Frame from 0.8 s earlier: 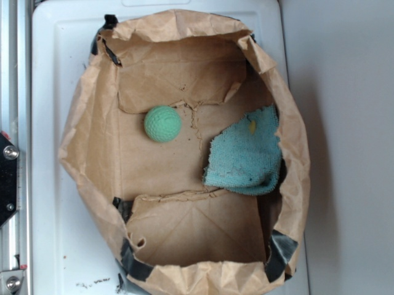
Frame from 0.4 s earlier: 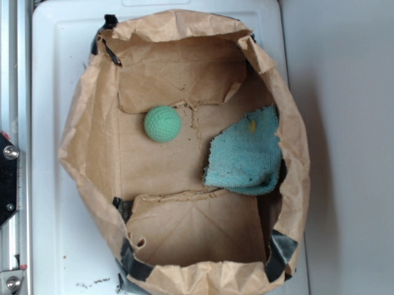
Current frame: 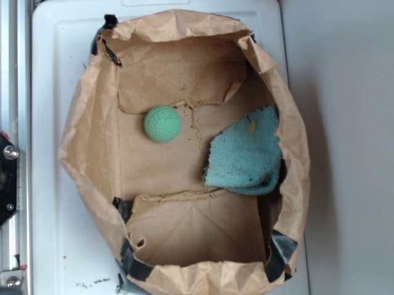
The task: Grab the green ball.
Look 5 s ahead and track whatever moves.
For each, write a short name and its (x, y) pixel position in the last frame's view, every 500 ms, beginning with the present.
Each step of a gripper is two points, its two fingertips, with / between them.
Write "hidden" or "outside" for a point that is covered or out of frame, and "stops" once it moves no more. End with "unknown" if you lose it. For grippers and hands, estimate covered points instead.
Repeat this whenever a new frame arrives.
black robot gripper: outside outside (204, 191)/(208, 111) (210, 183)/(213, 106) (209, 183)/(213, 105) (173, 163)/(176, 93) (150, 136)/(154, 74) (153, 137)/(157, 76) (149, 154)/(153, 92) (154, 159)/(157, 97) (158, 163)/(161, 101)

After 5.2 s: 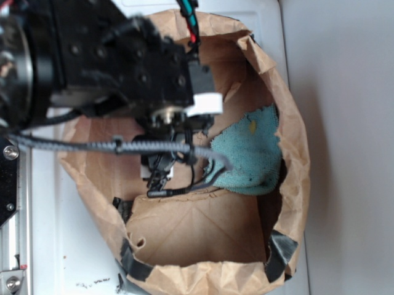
green dimpled ball: hidden hidden hidden hidden (171, 122) (171, 122) (169, 124) (166, 128) (165, 128) (157, 129) (157, 132)
black robot gripper: (159, 165)/(163, 103) (165, 169)/(168, 111) (174, 161)/(176, 111) (173, 161)/(177, 112) (173, 158)/(179, 105) (183, 155)/(189, 100) (181, 155)/(189, 102) (175, 157)/(185, 104) (174, 154)/(187, 107) (169, 155)/(186, 98) (174, 160)/(192, 97)

